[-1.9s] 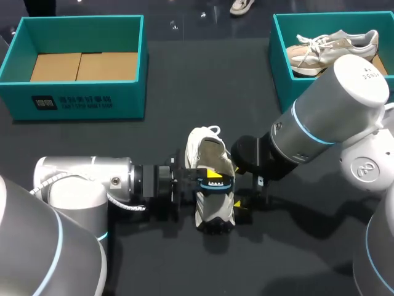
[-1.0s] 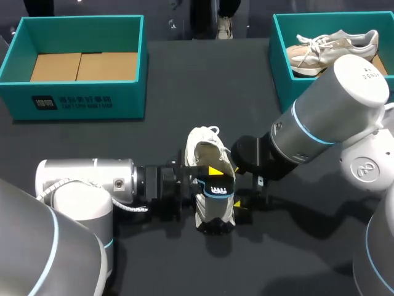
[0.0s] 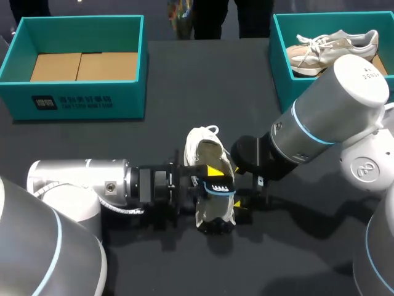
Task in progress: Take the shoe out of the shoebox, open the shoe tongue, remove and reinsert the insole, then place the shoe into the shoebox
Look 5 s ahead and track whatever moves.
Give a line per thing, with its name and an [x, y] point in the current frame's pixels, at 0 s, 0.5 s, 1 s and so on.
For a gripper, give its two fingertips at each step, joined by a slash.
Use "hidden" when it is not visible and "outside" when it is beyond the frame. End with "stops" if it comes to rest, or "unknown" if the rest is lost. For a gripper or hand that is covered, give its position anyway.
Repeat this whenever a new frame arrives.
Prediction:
black insole with blue edge: [215, 182] [214, 179] [214, 176] [214, 176] [214, 175] [215, 173] [215, 171] [215, 170] [214, 169] stops
robot's left gripper: [223, 176]/[223, 187] [220, 183]/[220, 185] [221, 181]/[221, 183] [222, 180]/[221, 182] [224, 175]/[223, 185] [223, 179]/[222, 188] [224, 183]/[224, 185] [222, 181]/[222, 183] [225, 176]/[224, 186] [223, 183]/[223, 186] [221, 187]/[220, 189]

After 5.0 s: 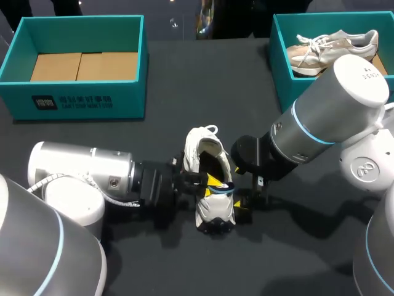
robot's left gripper: [221, 187]/[220, 189] [222, 182]/[221, 185] [220, 175]/[218, 191] [218, 189]/[217, 190] [216, 186]/[215, 187] [219, 182]/[218, 186] [222, 181]/[219, 193] [221, 187]/[220, 189] [225, 182]/[224, 189] [222, 177]/[219, 189] [221, 178]/[217, 191]

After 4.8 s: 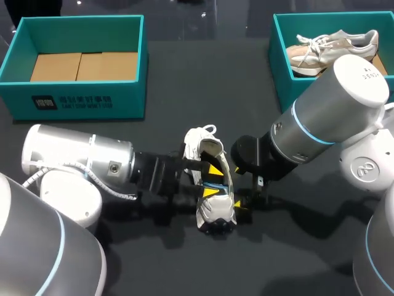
robot's left gripper: [222, 177]/[218, 190] [217, 177]/[212, 190] [205, 176]/[198, 188] [185, 174]/[176, 184] [168, 166]/[164, 170] [164, 162]/[164, 162] [174, 160]/[174, 160] [192, 164]/[192, 164] [197, 164]/[197, 164] [201, 179]/[201, 179] [203, 188]/[203, 188]
robot's right gripper: [237, 207]/[238, 176] [237, 207]/[238, 176] [237, 207]/[238, 176] [248, 206]/[250, 176] [275, 205]/[277, 174] [284, 203]/[285, 172] [295, 205]/[298, 175] [317, 208]/[322, 177] stops

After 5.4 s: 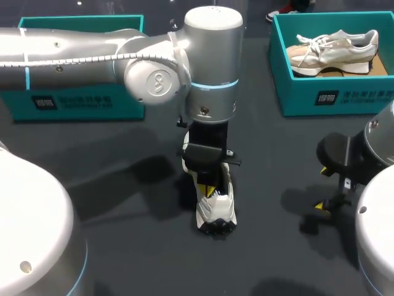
robot's left gripper: [207, 194]/[207, 194] [211, 194]/[211, 194] [208, 202]/[208, 202] [210, 197]/[210, 197] [202, 196]/[202, 196] [208, 200]/[208, 200] [212, 208]/[212, 208] [217, 205]/[217, 205] [216, 186]/[216, 186] [219, 176]/[209, 178] [225, 174]/[194, 178]

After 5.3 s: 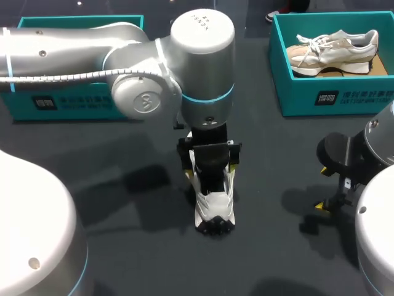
robot's left gripper: [228, 169]/[194, 174] [224, 156]/[193, 161] [215, 145]/[201, 147] [211, 167]/[201, 168] [216, 173]/[205, 175] [221, 161]/[193, 172] [223, 160]/[188, 175] [211, 161]/[183, 186] [207, 160]/[190, 190] [211, 176]/[205, 209] [214, 190]/[214, 223]

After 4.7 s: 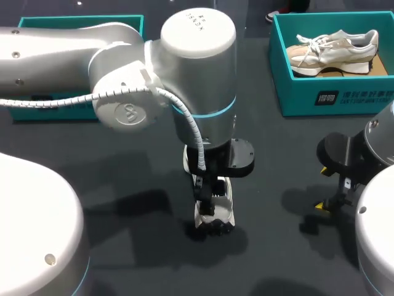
white sneaker: [210, 180] [210, 180] [210, 180] [210, 180] [210, 180] [210, 177] [201, 144] [190, 105] [179, 65] [150, 44] [122, 22]
robot's left gripper: [213, 181]/[209, 214] [216, 195]/[216, 227] [217, 202]/[217, 234] [215, 209]/[218, 240] [217, 215]/[218, 235] [216, 224]/[216, 229] [214, 204]/[214, 208] [195, 144]/[194, 149] [177, 104]/[176, 108] [178, 97]/[177, 101] [138, 52]/[138, 55]

